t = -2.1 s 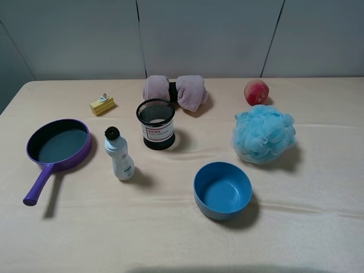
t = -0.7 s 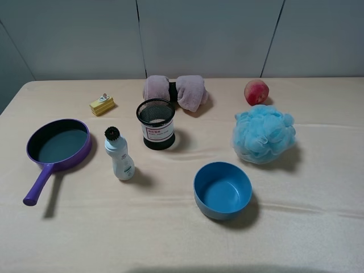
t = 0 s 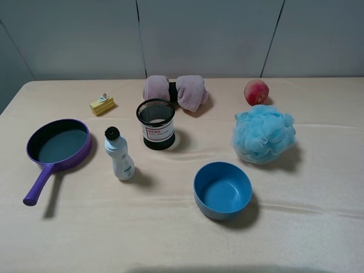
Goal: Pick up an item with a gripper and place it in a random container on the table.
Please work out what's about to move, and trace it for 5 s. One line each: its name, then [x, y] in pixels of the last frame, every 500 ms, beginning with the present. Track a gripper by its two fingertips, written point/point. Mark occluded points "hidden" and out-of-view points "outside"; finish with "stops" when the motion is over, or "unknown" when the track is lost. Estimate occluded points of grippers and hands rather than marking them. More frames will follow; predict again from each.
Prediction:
black robot gripper: outside outside outside outside outside outside [54, 162]/[52, 157] [70, 163]/[68, 159] [86, 161]/[84, 157] [101, 151]/[98, 146] [123, 149]/[118, 143]

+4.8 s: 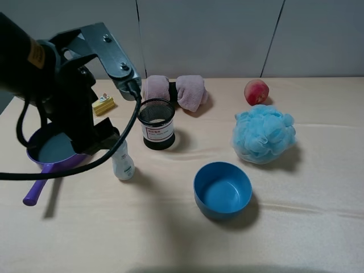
white bottle with black cap: [120, 155] [120, 155] [120, 155] [120, 155] [120, 155] [120, 155] [121, 156] [121, 156] [118, 147] [116, 137] [124, 121]
black robot gripper: [120, 144]/[117, 139] [129, 158]/[121, 149] [132, 170]/[116, 153] [133, 172]/[117, 153] [136, 172]/[119, 153] [136, 171]/[120, 153] [134, 169]/[122, 156] [134, 168]/[122, 155] [131, 155]/[119, 143] [127, 141]/[116, 131] [135, 123]/[124, 113]

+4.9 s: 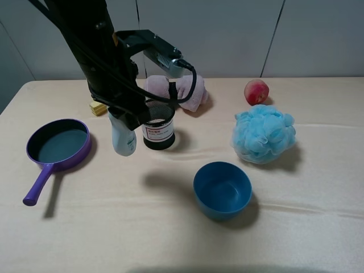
white bottle with black cap: [121, 126] [134, 104] [146, 89] [150, 96] [154, 102] [158, 105] [160, 106] [159, 109] [158, 114] stops
black robot gripper: [132, 129]/[121, 118] [146, 106]/[135, 97] [157, 91]/[147, 82] [161, 99]/[151, 90] [165, 107]/[155, 97] [169, 110]/[158, 100] [172, 111]/[159, 100] [174, 114]/[156, 99] [178, 119]/[151, 97] [177, 121]/[150, 97] [175, 117]/[148, 93]

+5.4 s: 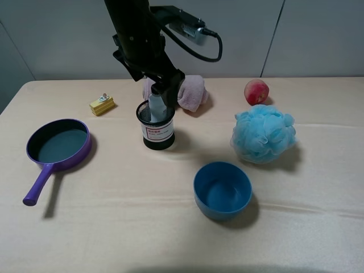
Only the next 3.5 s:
black robot gripper: [171, 110]/[144, 85] [141, 105]/[127, 88] [104, 105]/[109, 98] [48, 156]/[54, 147] outside outside outside outside

